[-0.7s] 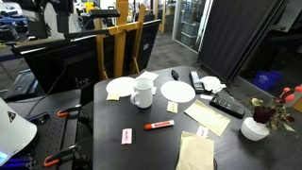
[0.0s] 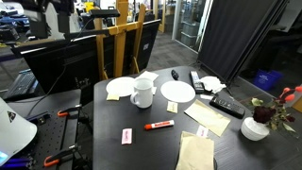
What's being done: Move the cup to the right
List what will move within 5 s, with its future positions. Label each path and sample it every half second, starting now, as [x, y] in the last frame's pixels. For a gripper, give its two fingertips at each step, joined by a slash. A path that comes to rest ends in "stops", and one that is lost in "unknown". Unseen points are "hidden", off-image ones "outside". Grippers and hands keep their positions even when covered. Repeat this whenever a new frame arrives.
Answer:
gripper: [44, 36]/[65, 33] [95, 42]/[97, 36] [129, 56]/[122, 48] [143, 72]/[134, 63] [148, 83]/[139, 73] [148, 90]/[140, 80] [148, 96]/[140, 85] [148, 98]/[141, 87] [148, 98]/[141, 87] [146, 99]/[141, 91] [143, 97]/[143, 95]

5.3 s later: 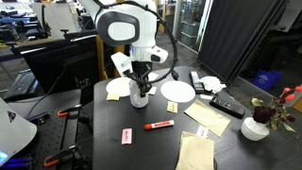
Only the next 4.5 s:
white mug: [139, 93] [133, 96] [126, 99] [121, 100] [115, 101] stops
gripper: [143, 97]/[142, 95] [138, 99]/[138, 98] [130, 103]/[129, 101] [122, 105]/[122, 104] [118, 108]/[117, 103] [119, 108]/[116, 96] [114, 100]/[111, 87] [117, 82]/[114, 71] [129, 64]/[125, 54] [133, 60]/[129, 50]

